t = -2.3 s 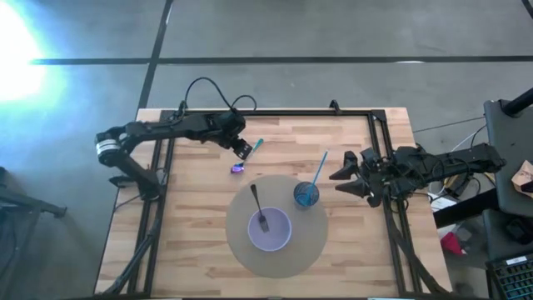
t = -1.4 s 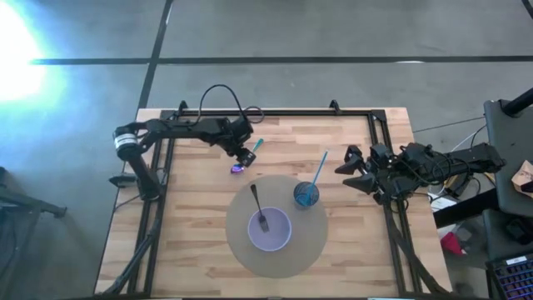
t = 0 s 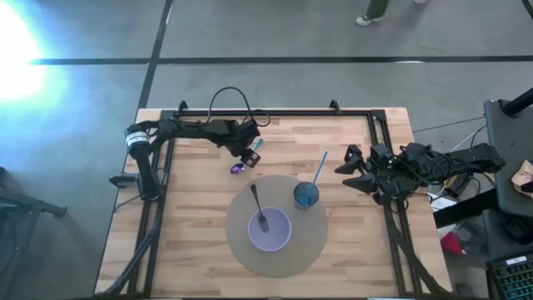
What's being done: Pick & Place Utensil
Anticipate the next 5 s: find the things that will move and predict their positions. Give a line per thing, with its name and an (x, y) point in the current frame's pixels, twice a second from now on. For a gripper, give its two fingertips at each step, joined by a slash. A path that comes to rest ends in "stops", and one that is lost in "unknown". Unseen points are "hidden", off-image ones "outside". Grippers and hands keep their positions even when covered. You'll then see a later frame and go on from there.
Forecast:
iridescent spoon: (247, 157) (247, 157) (247, 157) (244, 156) (242, 155) (241, 154) (241, 145) (240, 135) (244, 131) (255, 138) (255, 150)
robot's left gripper: (242, 152)/(248, 157) (242, 153)/(248, 158) (242, 155)/(247, 160) (242, 156)/(244, 158) (241, 157)/(241, 158) (240, 156)/(240, 156) (241, 149)/(241, 150) (239, 137)/(239, 137) (240, 130)/(240, 130) (252, 143)/(252, 143) (255, 153)/(255, 153)
robot's right gripper: (342, 181)/(335, 171) (342, 181)/(335, 171) (342, 181)/(335, 171) (342, 181)/(335, 171) (342, 181)/(335, 171) (342, 181)/(335, 171) (341, 181)/(334, 171) (342, 181)/(335, 171) (336, 180)/(330, 168) (312, 187)/(308, 175) (299, 186)/(296, 173)

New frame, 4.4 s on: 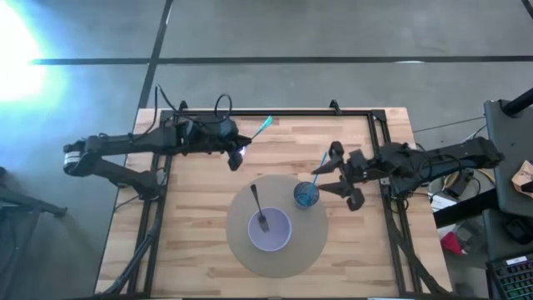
iridescent spoon: (255, 136) (255, 148) (255, 160) (251, 170) (248, 170) (247, 170) (247, 170) (247, 169) (251, 164) (265, 165) (272, 172)
robot's left gripper: (250, 140)/(250, 140) (255, 151)/(255, 152) (252, 161)/(252, 161) (247, 171)/(247, 171) (244, 172)/(244, 172) (244, 172)/(244, 172) (244, 172)/(244, 172) (243, 172)/(244, 173) (243, 171)/(245, 174) (239, 166)/(245, 175) (239, 166)/(244, 175)
robot's right gripper: (316, 186)/(312, 174) (302, 190)/(298, 177) (284, 183)/(284, 170) (264, 188)/(264, 175) (255, 177)/(259, 165) (252, 166)/(257, 155) (253, 161)/(255, 157) (253, 162)/(253, 161) (255, 160)/(255, 160) (269, 158)/(269, 158) (289, 163)/(289, 162)

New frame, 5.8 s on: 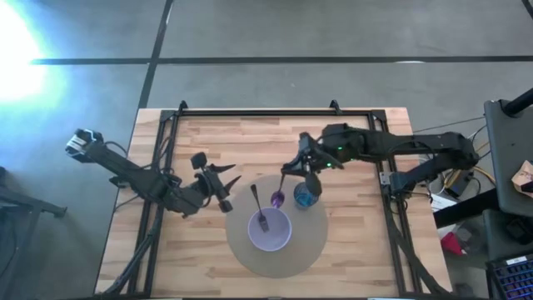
iridescent spoon: (281, 185) (275, 197) (272, 206) (271, 207) (270, 208) (270, 208) (270, 209) (271, 212) (272, 213) (268, 214) (260, 197)
dark metal fork: (260, 210) (260, 210) (260, 210) (260, 210) (260, 210) (260, 210) (260, 210) (260, 210) (260, 210) (259, 207) (255, 197)
lavender bowl: (270, 229) (270, 229) (270, 229) (270, 229) (270, 229) (270, 229) (270, 229) (270, 229) (270, 229) (268, 226) (264, 216)
robot's right gripper: (282, 171)/(282, 171) (270, 186)/(270, 186) (267, 190)/(267, 190) (266, 191)/(266, 191) (265, 195)/(265, 195) (264, 196)/(264, 196) (265, 195)/(265, 195) (266, 195)/(267, 192) (267, 197)/(268, 190) (269, 196)/(270, 189) (271, 195)/(271, 190)

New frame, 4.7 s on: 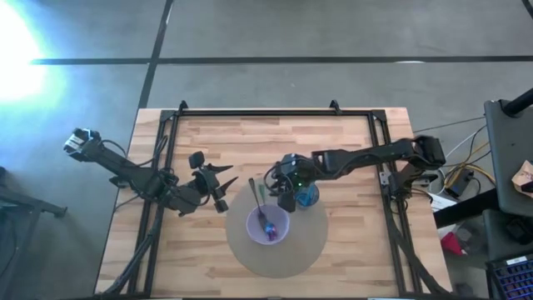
iridescent spoon: (266, 215) (257, 188) (257, 178) stops
dark metal fork: (259, 206) (254, 193) (255, 192) stops
lavender bowl: (267, 224) (262, 212) (262, 216) stops
robot's right gripper: (270, 195)/(271, 189) (271, 196)/(271, 190) (271, 197)/(271, 191) (272, 211)/(271, 205) (273, 223)/(270, 217) (272, 226)/(270, 220) (273, 228)/(270, 222) (272, 228)/(270, 222) (272, 229)/(269, 222) (269, 231)/(267, 225) (271, 231)/(270, 229)

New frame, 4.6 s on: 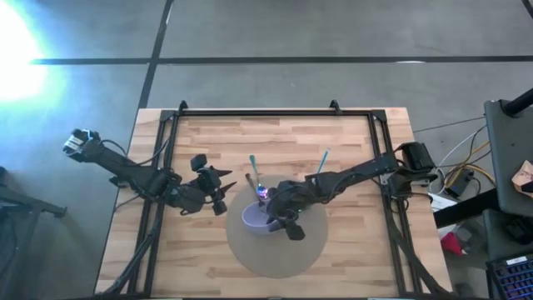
dark metal fork: (256, 192) (259, 190) (265, 187) stops
lavender bowl: (263, 217) (265, 217) (267, 215) (267, 221) (266, 219) (268, 220) (270, 225) (269, 233) stops
robot's right gripper: (270, 231)/(267, 225) (271, 230)/(270, 230) (274, 231)/(273, 230) (280, 241)/(280, 240) (279, 237)/(278, 236) (279, 239)/(279, 238) (282, 242)/(282, 242) (282, 250)/(282, 250) stops

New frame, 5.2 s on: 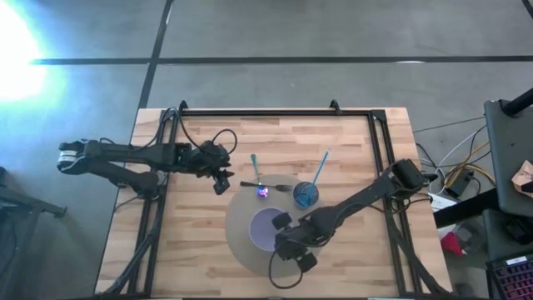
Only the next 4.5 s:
robot's left gripper: (231, 165)/(234, 173) (225, 160)/(229, 169) (229, 160)/(231, 173) (243, 163)/(240, 176) (253, 171)/(250, 183) (253, 178)/(250, 189) (255, 180)/(252, 191) stops
robot's right gripper: (285, 252)/(281, 246) (289, 247)/(285, 239) (293, 215)/(292, 207) (302, 188)/(302, 182) (302, 184)/(302, 178) stops

